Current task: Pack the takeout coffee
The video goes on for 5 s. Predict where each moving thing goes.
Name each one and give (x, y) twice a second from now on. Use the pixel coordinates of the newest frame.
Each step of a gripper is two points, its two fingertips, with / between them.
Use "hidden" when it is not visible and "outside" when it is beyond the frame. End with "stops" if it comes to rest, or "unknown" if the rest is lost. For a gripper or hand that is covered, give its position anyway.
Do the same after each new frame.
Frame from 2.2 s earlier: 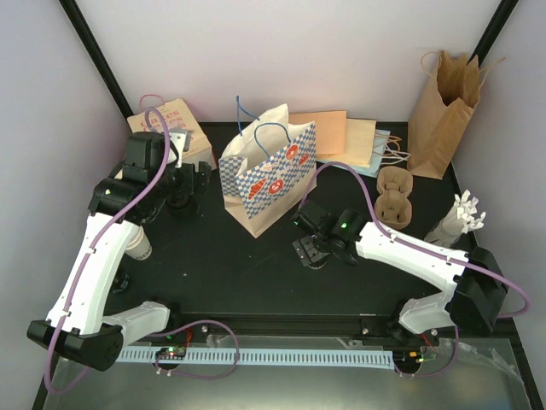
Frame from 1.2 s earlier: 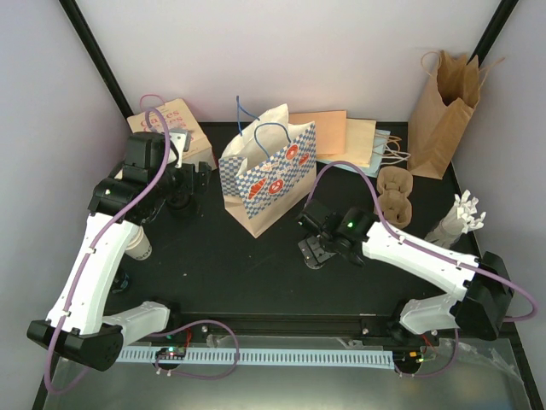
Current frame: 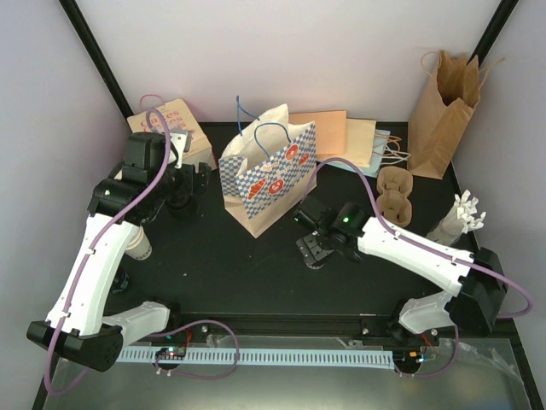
black lidded coffee cup: (314, 257) (313, 257) (312, 257) (313, 258) (313, 257) (314, 252) (315, 247) (318, 241) (322, 236) (323, 235) (326, 232)
robot's left gripper: (174, 165)/(209, 170) (174, 166)/(209, 171) (175, 168)/(210, 174) (175, 168)/(210, 174) (176, 168)/(210, 174) (177, 170)/(211, 176) (177, 169)/(212, 175) (186, 139)/(220, 148) (222, 133)/(246, 142) (231, 141)/(247, 147) (241, 143)/(241, 143)
robot's right gripper: (307, 249)/(335, 233) (307, 251)/(332, 237) (303, 251)/(328, 238) (301, 251)/(326, 239) (302, 251)/(325, 239) (306, 249)/(329, 237) (307, 240)/(330, 229) (311, 236)/(335, 225) (317, 233)/(341, 222) (320, 232)/(345, 221) (321, 231)/(346, 220)

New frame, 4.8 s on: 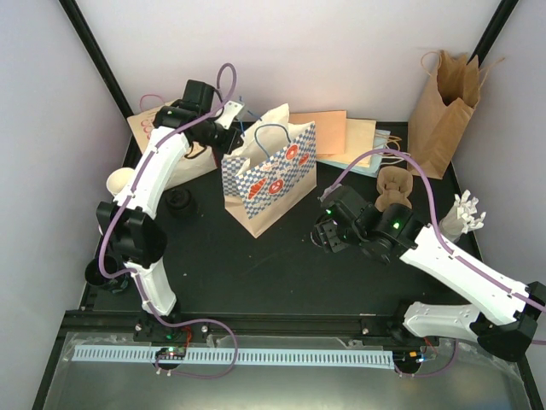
blue checkered paper bag: (270, 172) (271, 172) (270, 189) (276, 201) (278, 208) (283, 213) (288, 225) (288, 240) (291, 245) (291, 249) (289, 254)
black lidded coffee cup: (324, 235) (330, 226) (345, 201) (337, 192) (306, 203) (295, 215) (293, 236) (296, 252) (303, 245) (305, 247) (304, 255)
brown pulp cup carrier: hidden (272, 188) (268, 203) (271, 205) (275, 205) (279, 220) (285, 227) (287, 234) (288, 239) stops
robot's left gripper: (241, 144)/(241, 144) (244, 146)/(244, 146) (245, 164)/(245, 164) (251, 174)/(251, 174) (256, 178)/(256, 178) (261, 184)/(261, 184) (261, 191)/(261, 191) (265, 200)/(265, 200) (264, 213)/(264, 213) (267, 218)/(267, 218) (262, 205)/(262, 205)
robot's right gripper: (320, 232)/(345, 221) (328, 223)/(354, 213) (345, 205)/(374, 195) (338, 198)/(365, 184) (309, 210)/(331, 192) (292, 224)/(313, 205) (290, 247)/(309, 227) (285, 269)/(302, 249) (295, 256)/(316, 239) (299, 257)/(321, 242) (290, 265)/(310, 248)

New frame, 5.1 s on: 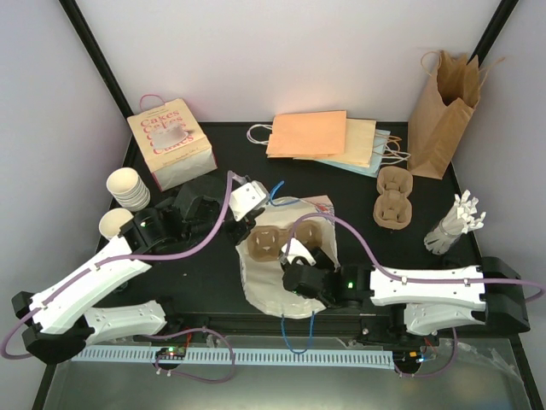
blue checkered paper bag: (288, 255) (286, 253) (282, 249) (290, 253) (292, 262) (294, 267) (297, 271) (296, 272) (295, 272) (295, 272) (300, 273)
black lidded coffee cup: (304, 257) (297, 254) (288, 250) (293, 247) (293, 255) (291, 260) hidden hidden hidden hidden hidden
brown pulp cup carrier: (284, 240) (285, 238) (285, 234) (291, 240) (293, 247) (295, 256) hidden hidden hidden hidden hidden
robot's left gripper: (262, 209)/(262, 209) (264, 216)/(264, 216) (266, 218)/(266, 218) (266, 219)/(266, 219) (269, 222)/(269, 222) (268, 219)/(274, 230) (229, 167)/(253, 185) (235, 176)/(255, 176) (254, 186)/(268, 185) (259, 196)/(271, 194) (262, 208)/(271, 206)
robot's right gripper: (288, 269)/(307, 251) (276, 265)/(294, 246) (270, 261)/(288, 241) (279, 257)/(298, 238) (274, 269)/(291, 248) (273, 277)/(290, 256) (274, 276)/(291, 256) stops

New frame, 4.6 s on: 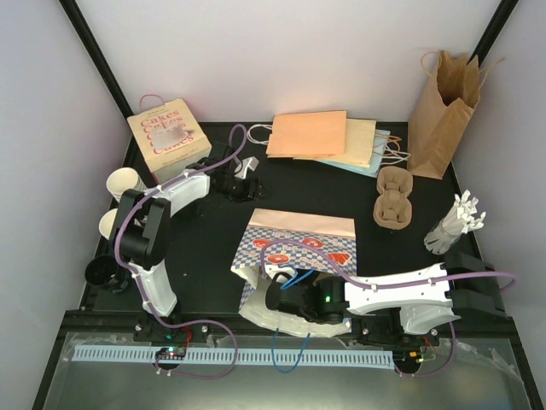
blue checkered paper bag: (295, 272) (301, 274) (301, 274) (301, 276) (303, 273) (298, 273) (298, 272) (301, 265) (302, 247) (307, 213) (309, 202)
robot's left gripper: (259, 198)/(271, 196) (263, 212)/(270, 210) (263, 217)/(270, 215) (265, 216)/(272, 214) (267, 216)/(273, 214) (268, 217)/(274, 215) (267, 220)/(273, 217) (263, 221)/(270, 219) (244, 220)/(255, 216) (239, 221)/(251, 218) (238, 217)/(252, 220)
robot's right gripper: (276, 273)/(292, 253) (276, 273)/(292, 253) (277, 273)/(292, 253) (278, 273)/(293, 253) (278, 268)/(293, 248) (276, 266)/(290, 246) (275, 265)/(288, 246) (277, 261)/(291, 242) (277, 248)/(294, 229) (282, 221)/(302, 208) (286, 209)/(306, 200)

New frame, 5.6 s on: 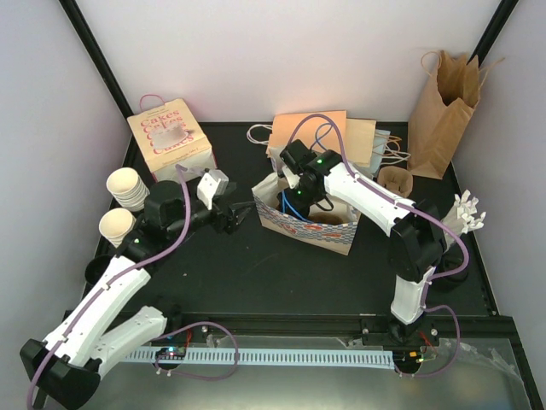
robot's left gripper: (236, 185)/(254, 204) (246, 192)/(260, 212) (253, 191)/(260, 204) (258, 196)/(259, 197) (254, 204)/(254, 204) (252, 209)/(252, 209) (252, 210)/(252, 210) (252, 210)/(252, 210) (252, 211)/(252, 211) (247, 205)/(252, 216) (229, 191)/(246, 217)
robot's right gripper: (285, 210)/(304, 200) (285, 211)/(304, 201) (283, 212)/(302, 202) (283, 213)/(302, 203) (282, 218)/(301, 206) (279, 222)/(298, 208) (277, 224)/(295, 210) (276, 224)/(295, 210) (275, 222)/(294, 208) stops

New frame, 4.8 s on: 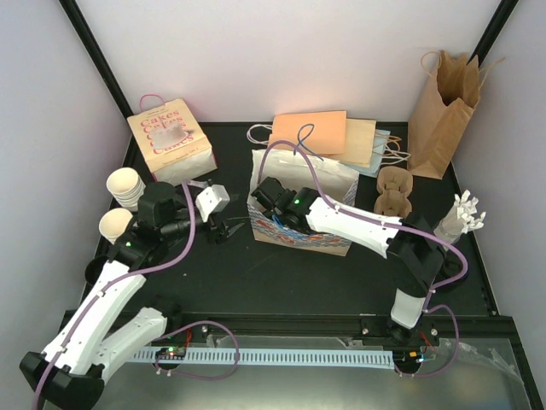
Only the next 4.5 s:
robot's left gripper: (237, 197)/(249, 219) (218, 188)/(242, 208) (225, 193)/(247, 207) (225, 193)/(247, 207) (223, 195)/(246, 209) (224, 194)/(248, 205) (215, 193)/(240, 200) (222, 196)/(245, 202) (230, 195)/(254, 202) (235, 188)/(264, 196)
robot's right gripper: (274, 220)/(292, 206) (275, 217)/(294, 204) (275, 218)/(294, 205) (275, 218)/(294, 205) (275, 224)/(301, 205) (278, 221)/(304, 201) (282, 214)/(310, 194) (286, 205)/(317, 185) (294, 195)/(328, 178) (310, 189)/(347, 175)

